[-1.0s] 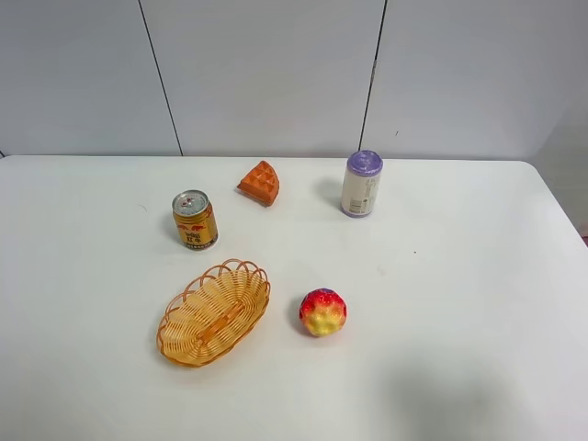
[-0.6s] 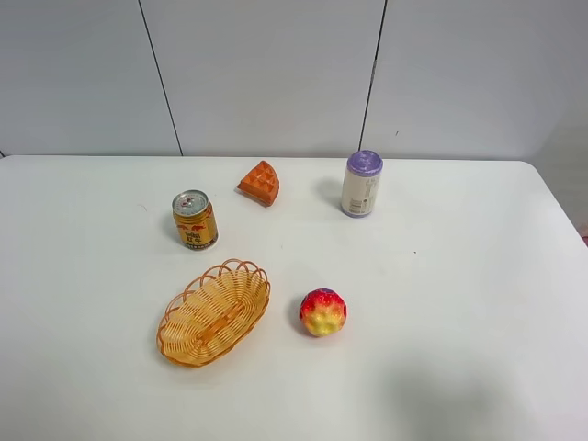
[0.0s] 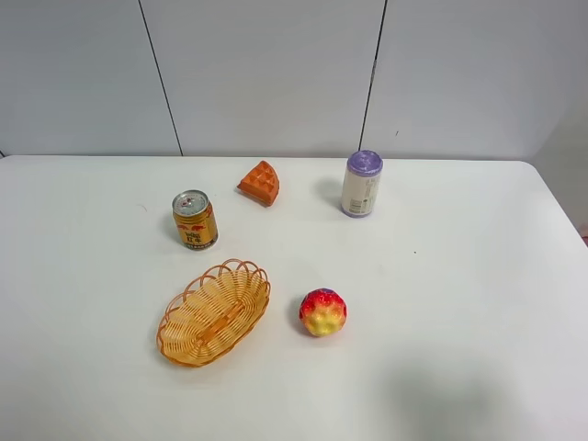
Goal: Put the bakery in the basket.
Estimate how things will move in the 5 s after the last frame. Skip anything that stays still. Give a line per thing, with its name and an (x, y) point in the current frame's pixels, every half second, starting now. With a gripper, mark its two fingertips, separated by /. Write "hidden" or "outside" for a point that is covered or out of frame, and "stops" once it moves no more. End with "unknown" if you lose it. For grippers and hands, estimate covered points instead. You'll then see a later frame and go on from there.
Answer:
orange-brown waffle wedge: (260, 183) (260, 183) (260, 183) (260, 183) (260, 183) (260, 183) (260, 183) (260, 183) (259, 186) (234, 124) (179, 74)
black robot gripper: outside (0, 44)/(18, 64) (158, 94)/(248, 110) (206, 124)/(282, 143) (220, 146)/(286, 164) (216, 159)/(279, 175) (219, 168)/(282, 180) (223, 174)/(282, 186) (231, 177)/(277, 192) (209, 111)/(254, 130) (150, 55)/(206, 82)

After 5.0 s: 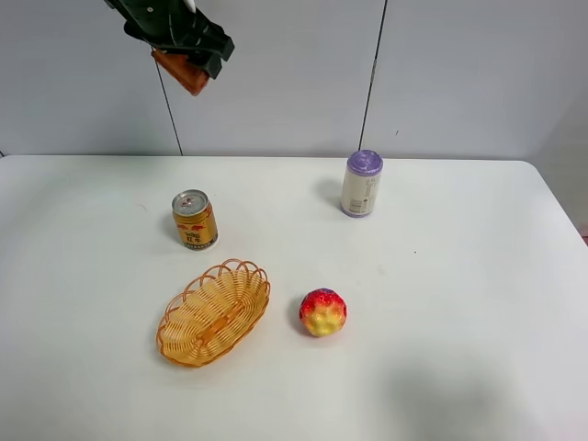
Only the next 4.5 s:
orange-brown waffle wedge: (184, 67) (126, 159) (176, 267) (211, 293) (223, 300) (222, 306) (219, 313) stops
black robot gripper: (154, 48)/(210, 74) (94, 140)/(152, 163) (158, 283)/(182, 299) (192, 310)/(216, 324) (202, 315)/(231, 329) (125, 257)/(150, 278) (24, 182)/(41, 211) outside outside outside

